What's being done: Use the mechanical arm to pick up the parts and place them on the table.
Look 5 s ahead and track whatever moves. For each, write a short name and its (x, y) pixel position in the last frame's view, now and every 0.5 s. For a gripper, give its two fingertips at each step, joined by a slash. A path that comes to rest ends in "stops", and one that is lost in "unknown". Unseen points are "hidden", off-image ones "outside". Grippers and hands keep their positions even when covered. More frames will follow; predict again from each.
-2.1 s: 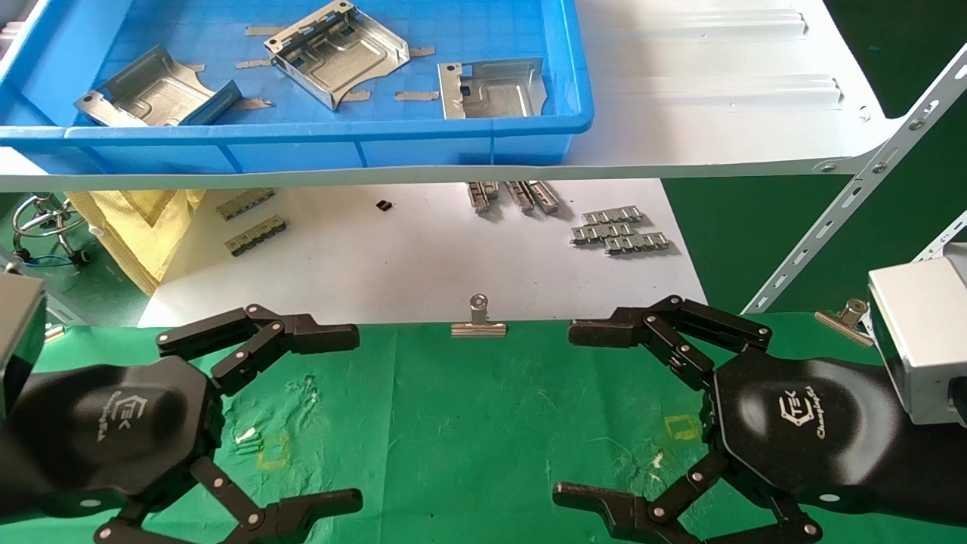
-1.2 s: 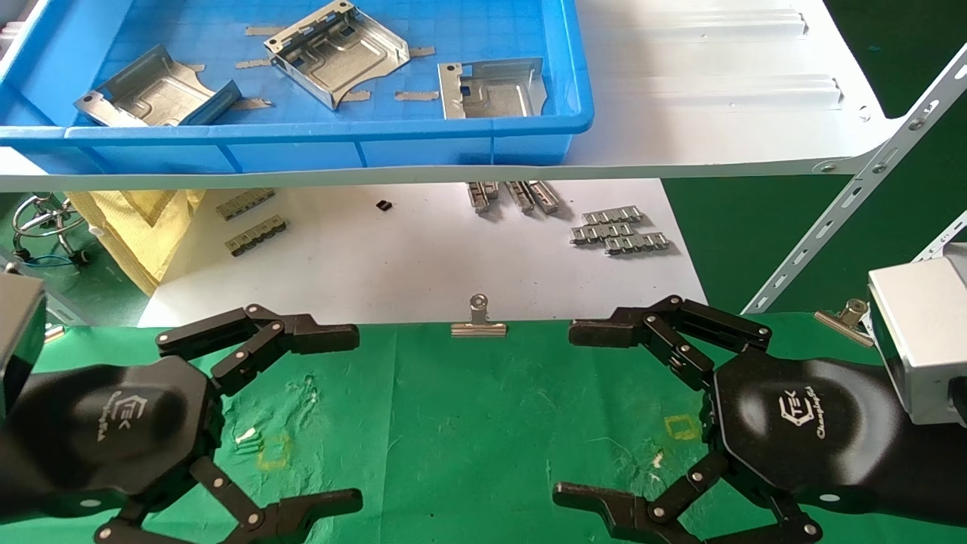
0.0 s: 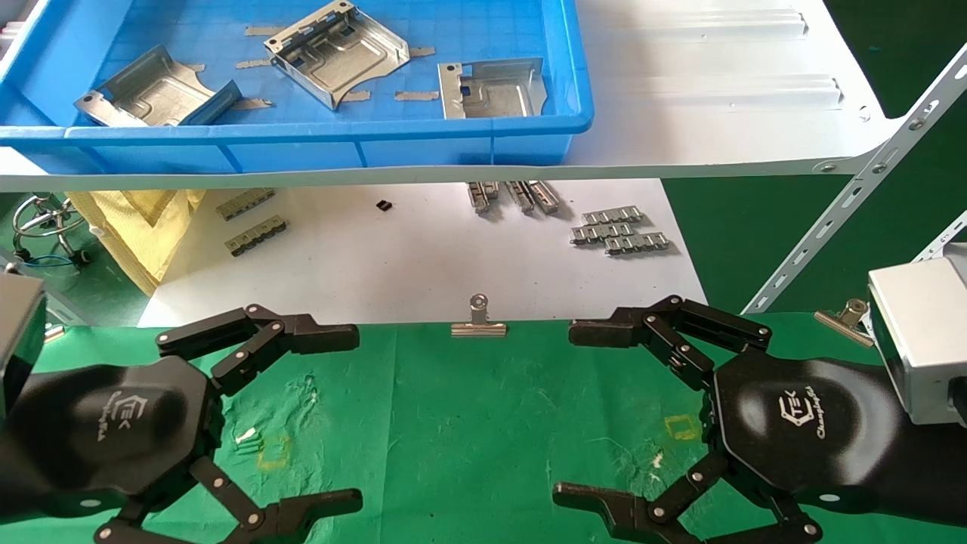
robot's left gripper: (357, 480)/(354, 345) (357, 480)/(354, 345) (357, 480)/(354, 345) (357, 480)/(354, 345) (357, 480)/(354, 345) (357, 480)/(354, 345) (385, 329)/(366, 222) (400, 8)/outside (351, 38)/outside (335, 48)/(290, 10) (313, 25)/(286, 3)
robot's right gripper: (566, 499)/(569, 336) (565, 497)/(568, 337) (554, 478)/(558, 348) (540, 440)/(543, 377) (537, 414)/(538, 399) (537, 410)/(537, 402) (537, 413)/(537, 400) (538, 433)/(541, 382) (551, 473)/(555, 352) (564, 495)/(567, 338) (566, 499)/(569, 336)

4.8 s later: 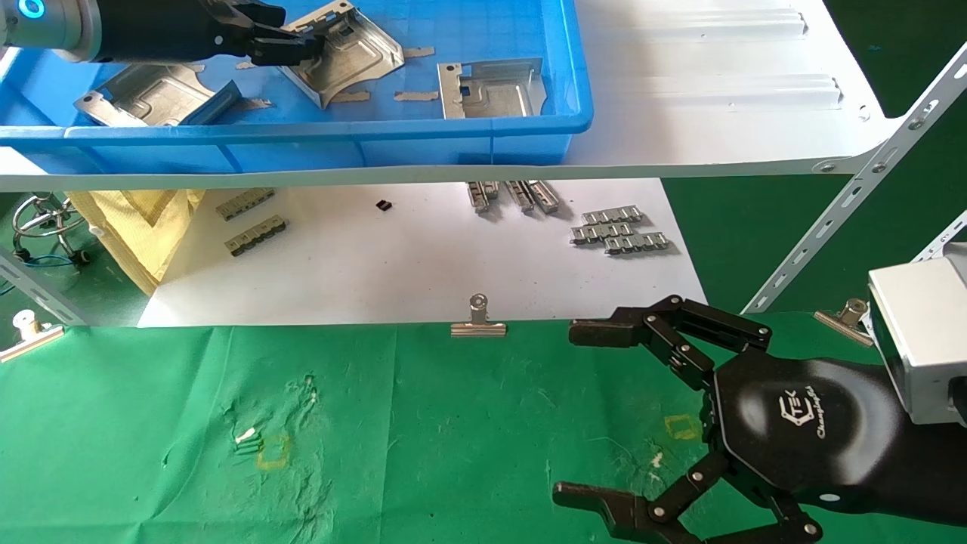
stamped metal bracket: (337, 53) (345, 29) (354, 5) (347, 176) (309, 353) (262, 460) (272, 449) stops
robot's left gripper: (321, 36)/(285, 6) outside outside (357, 54)/(353, 39) (305, 304)/(306, 291) (281, 415)/(284, 404) (275, 402)/(277, 390) (282, 380)/(282, 351) (299, 382)/(293, 324) (317, 391)/(308, 315) (341, 396)/(330, 311)

